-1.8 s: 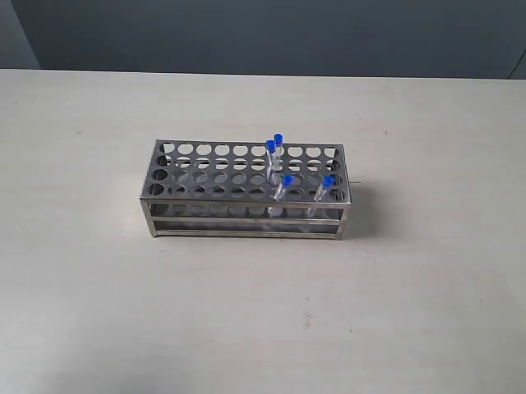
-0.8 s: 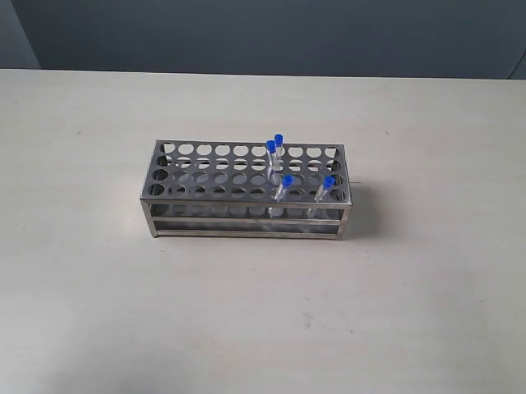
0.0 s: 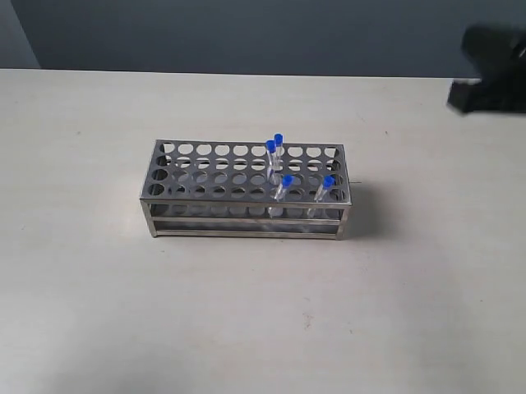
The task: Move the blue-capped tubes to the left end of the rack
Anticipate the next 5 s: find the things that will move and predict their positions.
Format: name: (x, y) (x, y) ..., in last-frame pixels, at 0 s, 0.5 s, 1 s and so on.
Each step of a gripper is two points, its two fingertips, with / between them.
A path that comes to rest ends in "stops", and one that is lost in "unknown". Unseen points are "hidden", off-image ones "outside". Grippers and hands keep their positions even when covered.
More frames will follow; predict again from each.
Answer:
blue-capped clear tube: (320, 197) (320, 197) (320, 197) (320, 197) (319, 194) (294, 179) (233, 150) (172, 120) (163, 120) (167, 127) (169, 133)
robot's right gripper: (467, 42)/(467, 42) (382, 158)/(382, 158) (318, 179)/(347, 157) (307, 179)/(334, 159) (310, 181)/(317, 175) (312, 143)/(320, 136) (211, 20)/(221, 12) (139, 91)/(147, 85) (138, 100)/(146, 93) (143, 103)/(150, 96) (153, 115)/(161, 108)

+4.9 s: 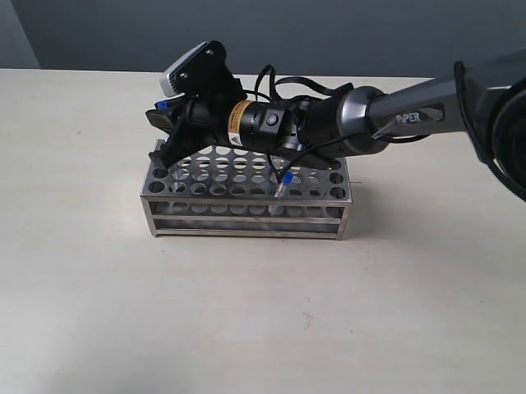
blue-capped clear tube: (168, 131) (170, 139) (171, 147) (173, 154) (173, 154) (173, 154) (173, 154) (173, 154) (173, 154) (173, 154) hidden
blue-capped clear tube: (279, 196) (279, 196) (279, 196) (279, 196) (279, 196) (279, 196) (279, 195) (275, 150) (225, 115) (162, 108) hidden
robot's right gripper: (153, 114)/(161, 107) (154, 121)/(171, 106) (176, 70)/(200, 55) (274, 66)/(301, 51) (269, 145)/(293, 131) (264, 173)/(285, 160) (261, 191)/(282, 179) (269, 175)/(278, 171) (189, 60)/(199, 53) (144, 96)/(153, 88) (140, 108)/(149, 101)

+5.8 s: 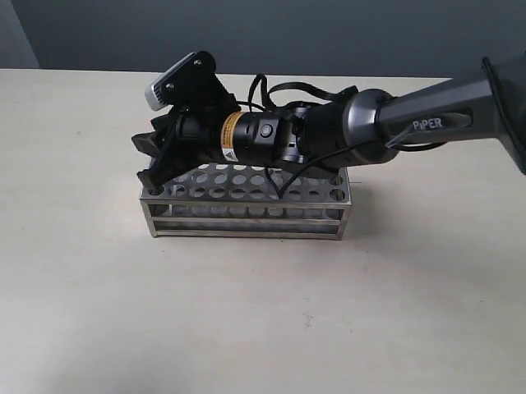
blue-capped clear tube: hidden (277, 158) (277, 158) (277, 158) (277, 158) (277, 158) (277, 158) (278, 154) (280, 143) (239, 142) (192, 143)
robot's right gripper: (136, 141)/(156, 123) (180, 10)/outside (282, 114)/(305, 101) (274, 134)/(295, 122) (275, 136)/(296, 124) (274, 140)/(294, 127) (276, 142)/(297, 130) (269, 150)/(289, 139) (274, 137)/(282, 132) (239, 75)/(248, 69) (150, 116)/(160, 108)

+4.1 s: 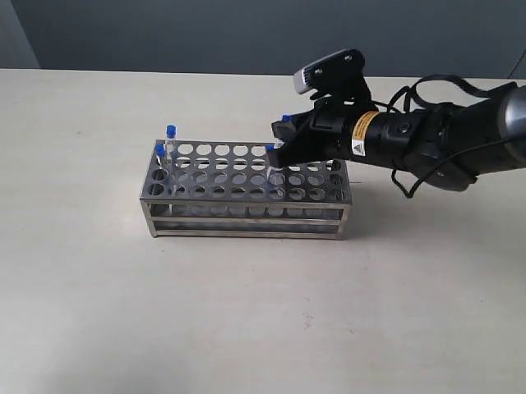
blue-capped clear tube: (280, 141) (233, 142) (186, 143) (164, 149) (164, 156) hidden (160, 180) stops
blue-capped clear tube: (272, 170) (272, 170) (272, 170) (272, 170) (272, 170) hidden (272, 170) (272, 169) (266, 159) (210, 102) (167, 125)
robot's right gripper: (274, 128)/(283, 124) (222, 83)/(232, 77) (147, 118)/(156, 110) (149, 124)/(158, 115) (148, 150)/(157, 142) (136, 161)/(156, 141) (206, 82)/(231, 67) (254, 140)/(276, 126) (262, 154)/(270, 149) (212, 41)/(223, 34) (132, 127)/(142, 117)

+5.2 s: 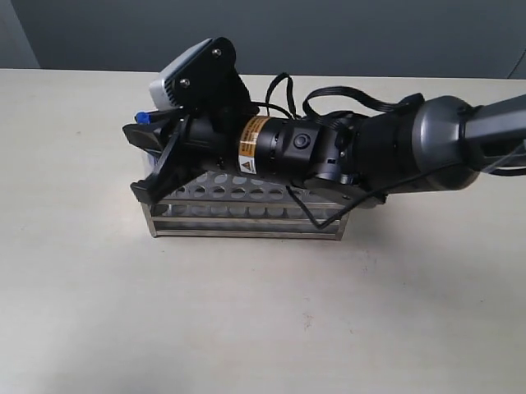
blue-capped clear tube: (149, 149) (155, 166) (157, 190) (158, 195) stops
robot's right gripper: (127, 128)/(137, 120) (133, 151)/(142, 142) (129, 167)/(151, 147) outside outside outside outside outside outside stops

